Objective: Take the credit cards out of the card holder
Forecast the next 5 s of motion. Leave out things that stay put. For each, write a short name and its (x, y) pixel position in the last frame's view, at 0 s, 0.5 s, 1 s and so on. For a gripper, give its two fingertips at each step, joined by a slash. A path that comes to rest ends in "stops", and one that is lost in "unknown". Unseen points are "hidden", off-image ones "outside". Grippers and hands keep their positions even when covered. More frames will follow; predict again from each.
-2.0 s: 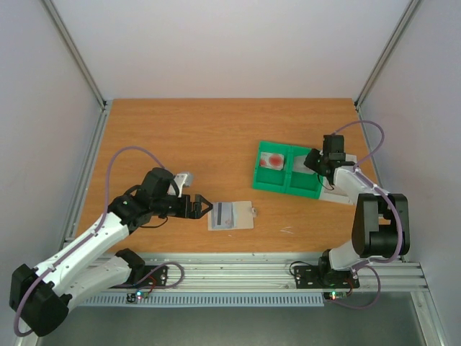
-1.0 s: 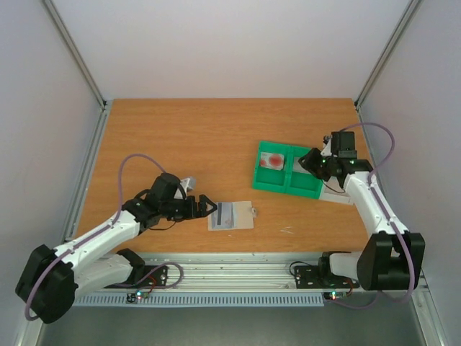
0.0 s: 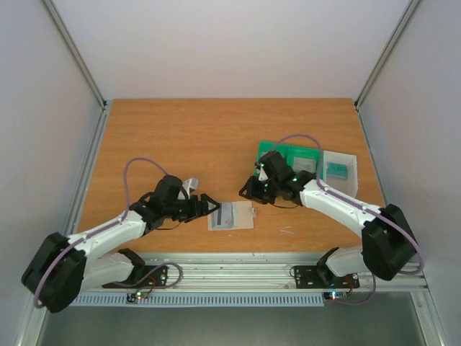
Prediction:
robot's left gripper: (206, 211)/(220, 207) (201, 212)/(215, 208) (203, 211)/(216, 207) (207, 212)/(219, 206) (214, 210)/(221, 206) (217, 212)/(223, 208) (221, 210)/(224, 207) (221, 210)/(224, 207) (222, 210)/(225, 207) (226, 210)/(229, 208) (233, 212)/(236, 210)
robot's right gripper: (240, 196)/(245, 195) (227, 211)/(232, 210) (230, 217)/(234, 216) (232, 217)/(232, 217) (232, 217)/(232, 217) (231, 217)/(232, 217) (231, 217)/(231, 217) (231, 219)/(234, 218) (240, 218)/(244, 216) (245, 217)/(249, 216) (247, 217)/(251, 216)

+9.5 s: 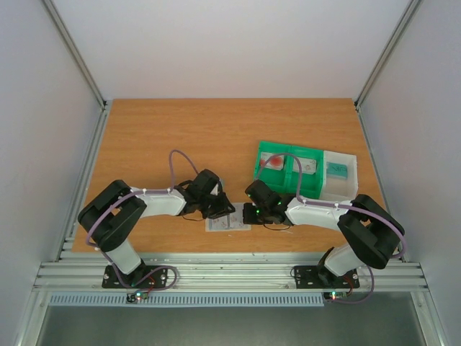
white floral credit card: (237, 217) (234, 217) (230, 217) (229, 217) stops
robot's left gripper: (231, 212)/(235, 211) (230, 211)/(230, 211) (227, 212)/(227, 212) (226, 213)/(226, 213) (223, 214)/(228, 212) (224, 214)/(230, 211) (226, 213)/(230, 211) (222, 213)/(227, 211) (223, 213)/(229, 211) (226, 213)/(231, 210) (222, 215)/(229, 212)

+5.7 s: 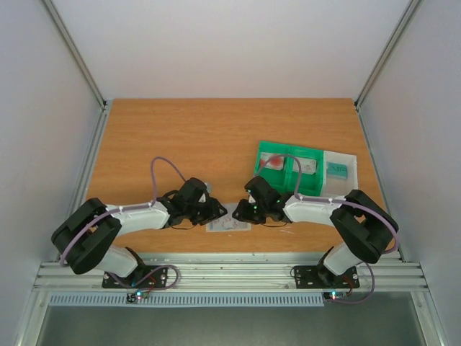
white floral credit card: (226, 217) (226, 217) (225, 216) (224, 213) (222, 203) (223, 196) (226, 192) (230, 198) (230, 213) (230, 218) (230, 199)
robot's left gripper: (219, 216)/(227, 212) (222, 214)/(230, 211) (225, 214)/(225, 214) (221, 211)/(221, 211) (219, 201)/(219, 201) (219, 195)/(219, 195) (220, 191)/(221, 191) (219, 194)/(225, 195) (221, 208)/(225, 211) (222, 205)/(222, 205) (222, 193)/(222, 193)
robot's right gripper: (234, 217)/(239, 216) (230, 215)/(236, 214) (230, 215)/(235, 215) (238, 212)/(243, 211) (242, 200)/(247, 198) (232, 200)/(238, 199) (231, 198)/(231, 198) (238, 206)/(238, 206) (240, 219)/(240, 219) (240, 223)/(240, 223) (239, 213)/(244, 204)

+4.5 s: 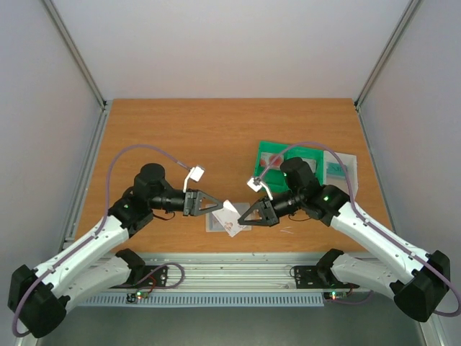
white floral credit card: (230, 218) (230, 199) (229, 179) (227, 170) (227, 167) (234, 174) (261, 168) (291, 160) (305, 164) (305, 163) (304, 161)
robot's left gripper: (222, 205)/(222, 205) (222, 194)/(222, 194) (218, 170)/(218, 170) (215, 163)/(215, 163) (214, 163)/(214, 163) (208, 170)/(212, 165) (197, 185)/(213, 182) (192, 194)/(210, 195) (189, 197)/(208, 200) stops
robot's right gripper: (240, 223)/(240, 223) (239, 213)/(244, 205) (236, 191)/(243, 188) (235, 180)/(237, 179) (236, 179)/(236, 179) (242, 184)/(242, 184) (267, 171)/(267, 171) (295, 166)/(295, 166) (310, 167)/(310, 167) (307, 160)/(307, 160) (300, 159)/(300, 159)

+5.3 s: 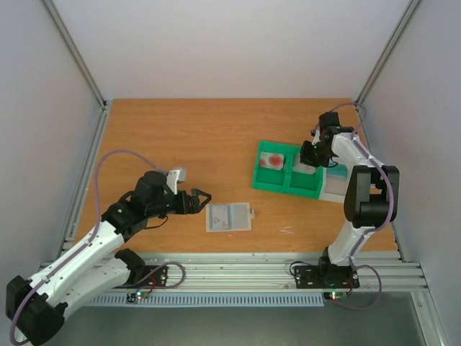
robot's left gripper: (192, 197)/(211, 198) (191, 198)/(210, 197) (188, 200)/(208, 199) (188, 200)/(208, 199) (187, 201)/(207, 199) (191, 207)/(210, 204) (204, 209)/(216, 206) (210, 212)/(215, 210) (213, 215)/(213, 215) stops
robot's right gripper: (301, 162)/(303, 162) (305, 162)/(309, 162) (307, 162)/(312, 162) (306, 165)/(313, 165) (306, 165)/(314, 165) (303, 158)/(312, 158) (270, 180)/(278, 179) (236, 204)/(242, 201) (226, 215)/(231, 213) stops

